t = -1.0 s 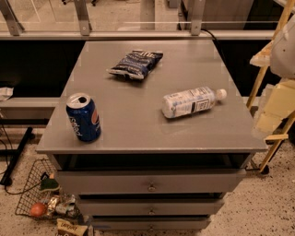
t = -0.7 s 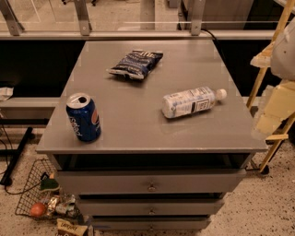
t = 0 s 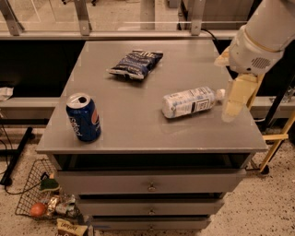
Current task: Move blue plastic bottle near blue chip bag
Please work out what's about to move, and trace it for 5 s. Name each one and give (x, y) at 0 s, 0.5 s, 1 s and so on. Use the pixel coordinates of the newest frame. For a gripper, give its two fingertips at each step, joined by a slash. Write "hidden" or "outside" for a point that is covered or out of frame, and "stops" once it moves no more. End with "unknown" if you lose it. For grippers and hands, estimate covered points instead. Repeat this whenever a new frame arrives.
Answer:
clear plastic bottle with white cap: (192, 102) (192, 102) (192, 102) (193, 100) (195, 88) (196, 75) (193, 72) (187, 68) (183, 64) (180, 66) (178, 68)
robot gripper with yellow fingers: (227, 119)/(216, 63) (210, 118)/(200, 72) (200, 118)/(192, 82) (199, 111)/(193, 87) (198, 98)/(195, 79) (197, 87)/(196, 70) (192, 85)/(193, 67) (187, 79)/(188, 63) (183, 75)/(183, 59) (180, 77)/(181, 60) (177, 78)/(178, 61)

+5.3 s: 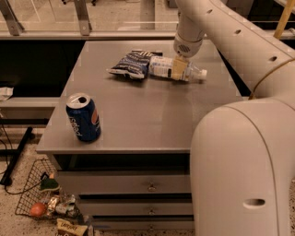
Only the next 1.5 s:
robot gripper with yellow fingers: (176, 79)/(177, 62) (176, 80)/(177, 61) (176, 83)/(180, 53) (194, 78)/(196, 49)

